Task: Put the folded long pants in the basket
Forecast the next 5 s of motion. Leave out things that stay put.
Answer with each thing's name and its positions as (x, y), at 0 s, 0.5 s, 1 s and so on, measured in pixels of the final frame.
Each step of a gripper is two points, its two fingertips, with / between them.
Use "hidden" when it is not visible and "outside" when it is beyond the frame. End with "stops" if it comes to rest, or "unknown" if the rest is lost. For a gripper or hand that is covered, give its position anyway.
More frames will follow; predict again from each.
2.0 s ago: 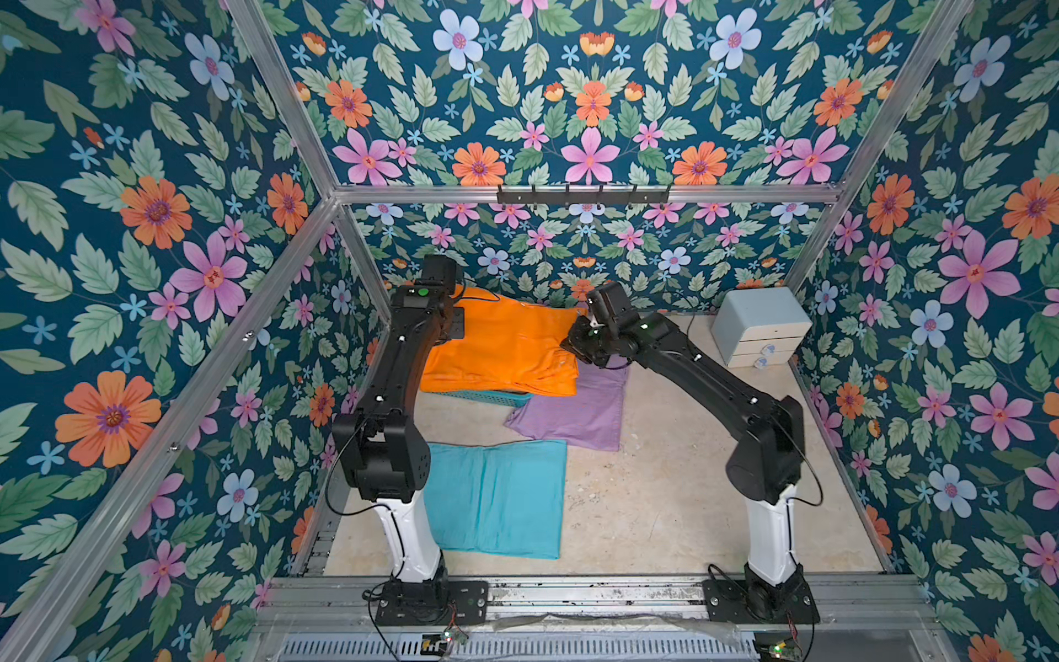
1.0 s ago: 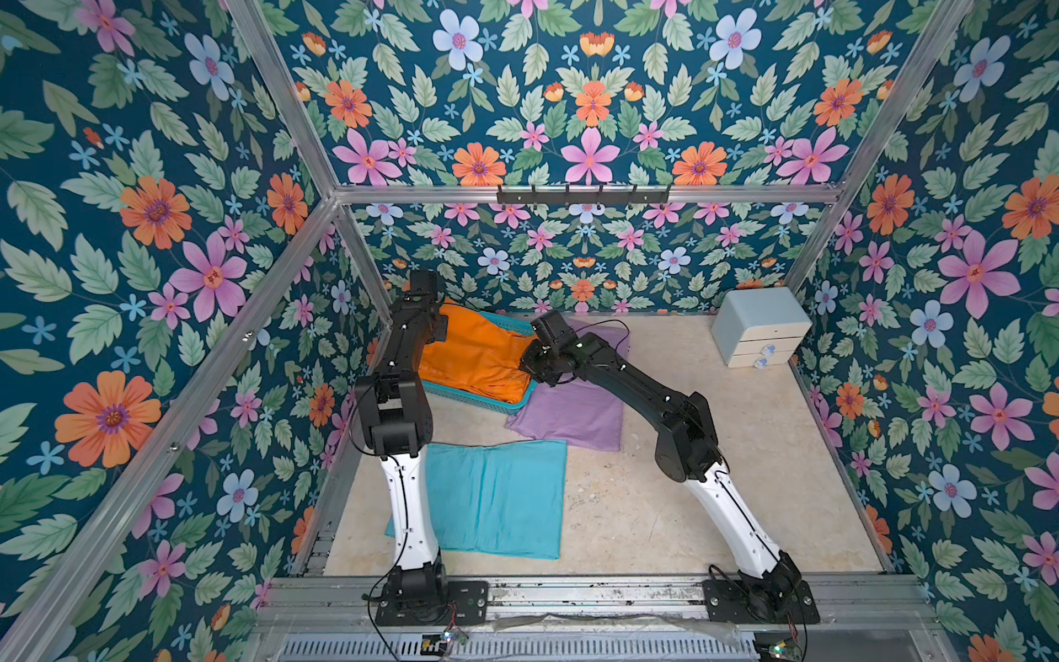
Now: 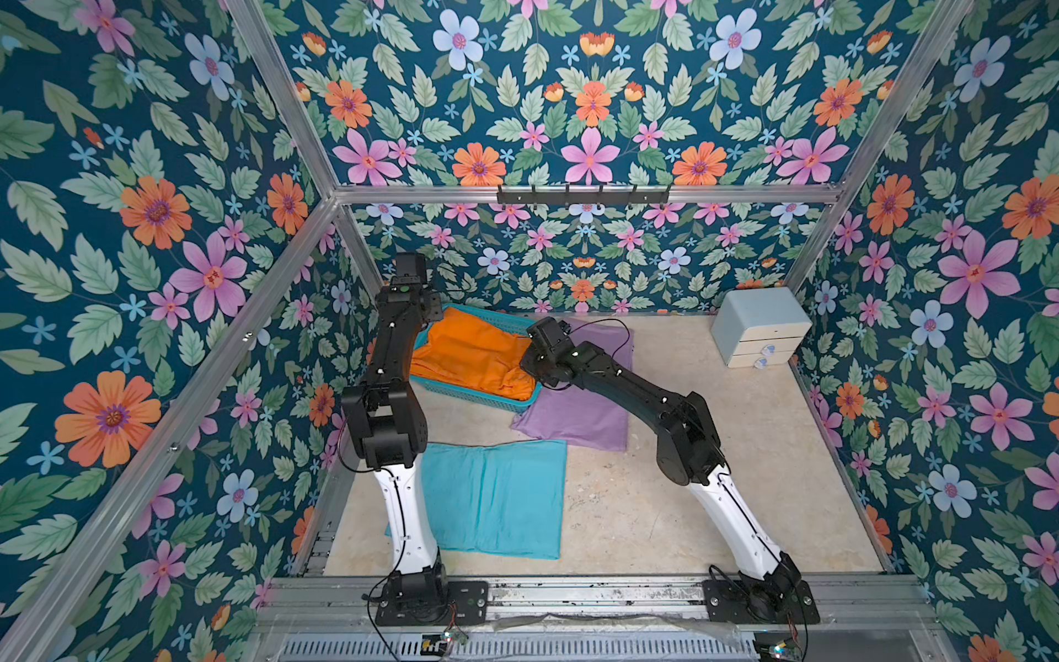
turquoise folded pants: (482, 498) (482, 498) (482, 498) (482, 498) (497, 496) (564, 490) (585, 502) (569, 505) stops
purple folded pants: (579, 389) (582, 388) (583, 387) (584, 387) (590, 384) (615, 372) stops
left gripper: (439, 309)/(432, 324) (447, 319)/(439, 333) (447, 360)/(438, 374) (448, 426)/(438, 441) (461, 436)/(453, 449) (504, 447)/(501, 455) (554, 463)/(550, 472) (596, 471)/(591, 485) (671, 486)/(663, 503) (703, 500)/(691, 517) (704, 508)/(691, 524)
right gripper: (521, 362)/(528, 371) (528, 365)/(536, 374) (547, 395)/(556, 405) (561, 466)/(565, 480) (563, 475)/(568, 484) (630, 469)/(635, 475) (653, 496)/(658, 503) (646, 486)/(656, 498) (690, 463)/(706, 486) stops

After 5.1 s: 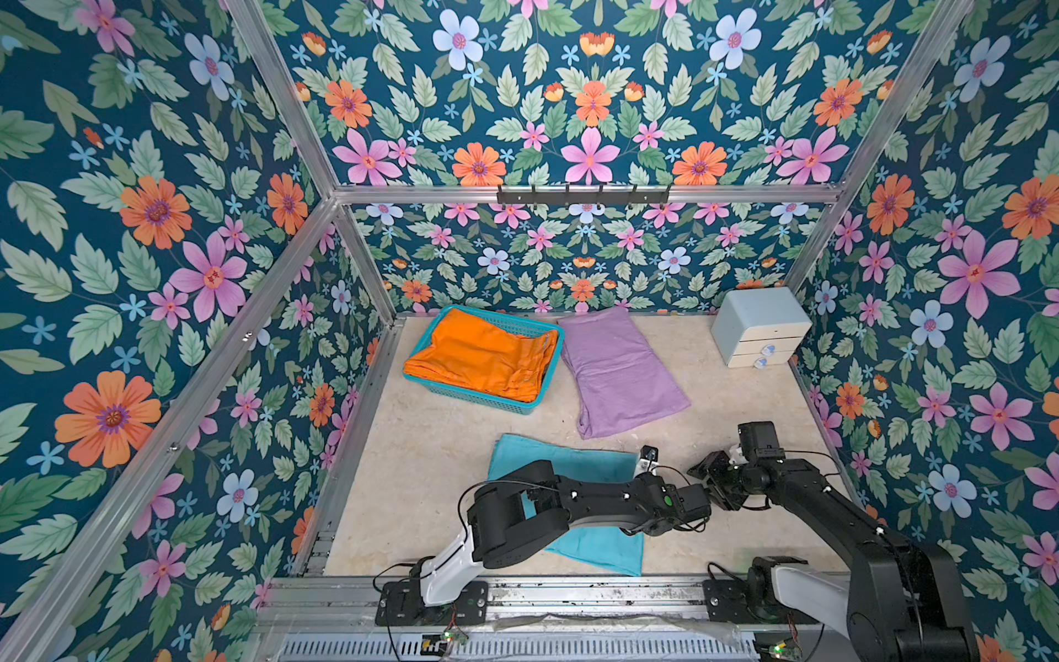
turquoise folded pants: (566, 503) (620, 498) (648, 467) (602, 463) (566, 488) (559, 489) (592, 495) (605, 498) (596, 497) (583, 493) (579, 493)
left gripper: (702, 510)/(688, 525) (719, 475)/(712, 486) (653, 427)/(651, 436) (550, 446)/(545, 457) (509, 488)/(501, 501) (508, 488)/(502, 500) (523, 486)/(518, 498) (533, 478)/(529, 490) (532, 481)/(527, 492) (520, 478)/(516, 489) (518, 477)/(514, 486)
right gripper: (690, 470)/(710, 493) (702, 469)/(719, 491) (705, 458)/(721, 478) (666, 453)/(683, 472) (622, 459)/(637, 474) (602, 463)/(610, 472) (646, 478)/(653, 486) (666, 493)/(672, 501) (662, 487)/(675, 498) (657, 476)/(677, 490) (646, 477)/(657, 487)

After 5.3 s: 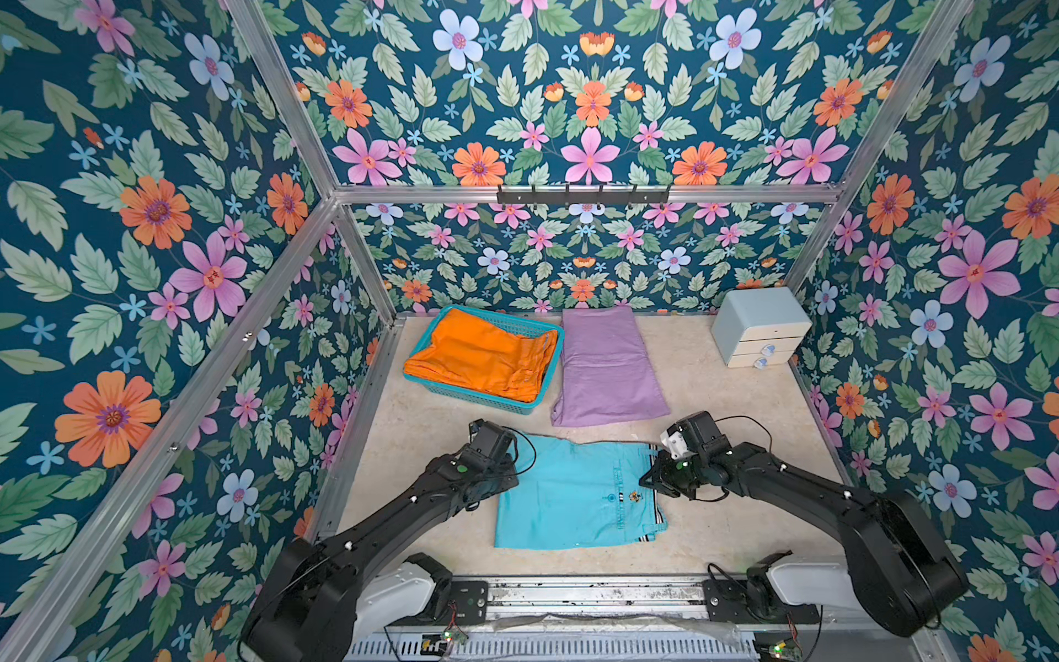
orange folded pants: (483, 356) hidden (480, 357) (480, 357) (481, 364) (501, 408) (512, 422) stops
turquoise folded pants: (577, 493) (533, 415) (492, 357) (480, 351) (482, 360) (497, 404) (506, 411) stops
teal plastic basket: (485, 359) (485, 359) (483, 359) (482, 359) (484, 365) (502, 405) (514, 419) stops
left gripper: (516, 477)/(513, 485) (489, 387)/(489, 393) (455, 321)/(457, 326) (440, 316)/(442, 321) (441, 333)/(443, 338) (444, 388)/(443, 393) (444, 394)/(442, 401) (445, 401)/(443, 407) (448, 398)/(446, 406) (456, 413)/(451, 425) (458, 414)/(452, 426)
right gripper: (640, 478)/(647, 485) (598, 409)/(604, 416) (556, 357)/(561, 363) (537, 357)/(542, 362) (539, 370)/(544, 375) (563, 400)/(568, 405) (568, 396)/(573, 401) (572, 400)/(577, 404) (572, 391)/(579, 398) (582, 394)/(588, 402) (570, 386)/(578, 392)

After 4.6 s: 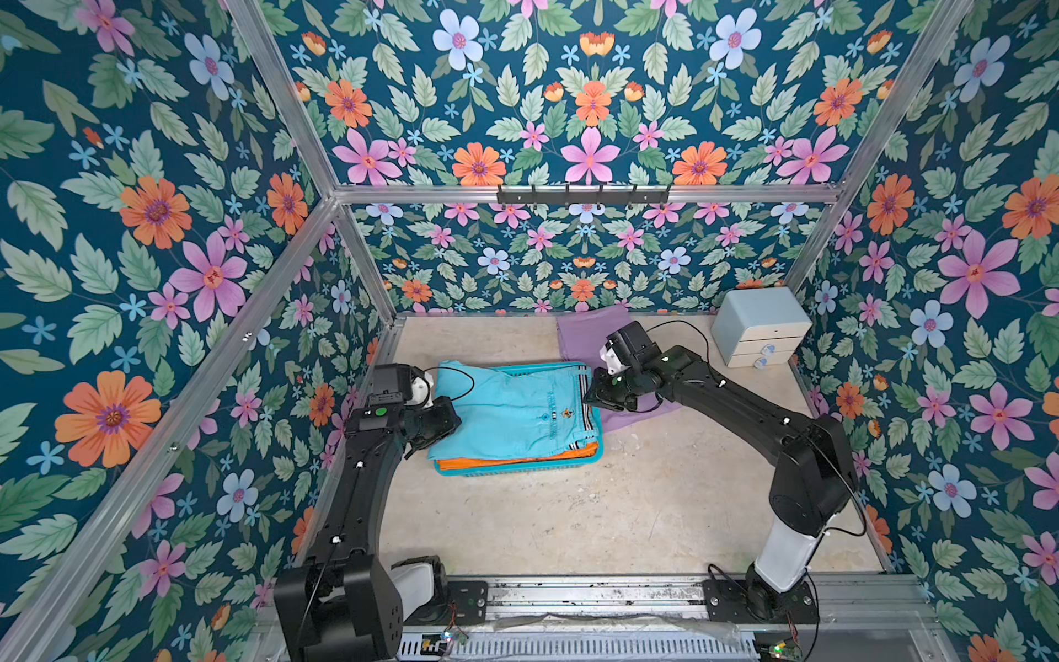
orange folded pants: (515, 420) (516, 420) (518, 419) (518, 419) (518, 419) (507, 420) (450, 426) (414, 430) stops
turquoise folded pants: (510, 414) (511, 414) (513, 414) (513, 414) (515, 413) (506, 413) (448, 420) (410, 424) stops
purple folded pants: (616, 371) (616, 371) (616, 371) (616, 371) (616, 371) (616, 371) (616, 371) (615, 371) (614, 371) (608, 386) (576, 450)
teal plastic basket: (516, 419) (518, 418) (520, 417) (520, 417) (520, 417) (509, 418) (453, 424) (417, 429) stops
left gripper: (458, 417)/(452, 430) (458, 411)/(452, 423) (455, 396)/(450, 407) (464, 366)/(455, 379) (464, 361)/(456, 373) (461, 341)/(452, 354) (465, 353)/(455, 366) (470, 363)/(460, 376) (481, 373)/(471, 386) (502, 384)/(492, 397) (521, 392)/(510, 406)
right gripper: (584, 396)/(591, 404) (568, 383)/(577, 390) (561, 372)/(569, 379) (576, 423)/(584, 430) (588, 416)/(599, 425) (603, 395)/(616, 406) (580, 395)/(591, 404) (595, 403)/(607, 412) (569, 421)/(582, 428) (597, 398)/(608, 406) (577, 403)/(587, 410)

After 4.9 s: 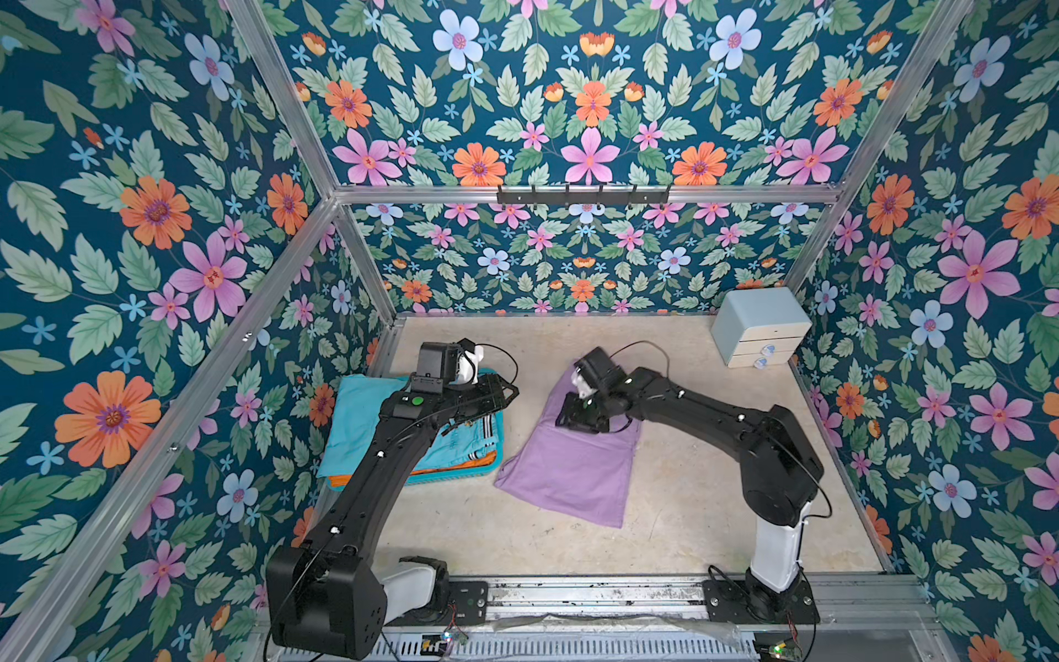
purple folded pants: (576, 449) (587, 458) (605, 469) (623, 480) (630, 485) (628, 485) (625, 484) (628, 483) (631, 483) (608, 457) (552, 421)
left gripper: (518, 391)/(506, 404) (539, 407)/(529, 422) (564, 430)/(555, 444) (589, 453)/(582, 466) (598, 463)/(592, 476) (598, 465)/(591, 477) (595, 462)/(588, 474) (582, 463)/(576, 475) (576, 467)/(571, 478) (558, 432)/(553, 441) (506, 388)/(501, 396)
right gripper: (558, 420)/(566, 427) (617, 400)/(631, 412) (651, 424)/(670, 442) (686, 449)/(709, 471) (688, 462)/(714, 484) (674, 469)/(696, 484) (674, 476)/(686, 484) (679, 478)/(689, 485) (682, 478)/(691, 485) (661, 454)/(669, 461) (611, 418)/(618, 425)

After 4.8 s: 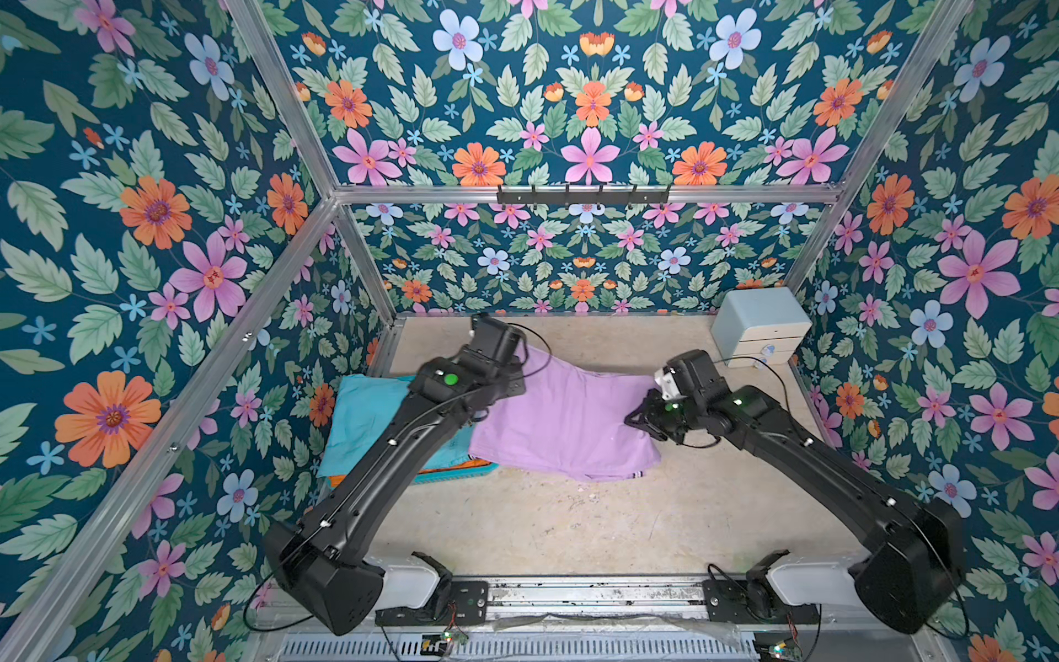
orange folded pants: (414, 430) (437, 432) (460, 433) (493, 436) (543, 440) stops
turquoise folded pants: (410, 424) (433, 426) (456, 427) (490, 431) (541, 435) (543, 437) (543, 437) (543, 437) hidden hidden hidden
purple folded pants: (566, 419) (530, 424) (495, 429) (494, 431) (544, 430) stops
teal plastic basket: (417, 429) (439, 431) (460, 432) (493, 436) (543, 440) stops
left gripper: (521, 384)/(516, 392) (483, 395)/(479, 402) (445, 406)/(441, 413) (438, 407)/(435, 414) (480, 396)/(477, 402) (474, 405)/(471, 411) (471, 401)/(467, 408) (471, 396)/(465, 408) (484, 400)/(475, 414) (520, 414)/(508, 427) (523, 414)/(513, 427)
right gripper: (625, 419)/(632, 425) (590, 418)/(597, 424) (555, 417)/(562, 423) (555, 419)/(562, 424) (607, 425)/(614, 430) (600, 433)/(606, 438) (597, 430)/(605, 436) (606, 441)/(619, 450) (618, 464)/(638, 476) (639, 429)/(655, 441) (641, 407)/(657, 420)

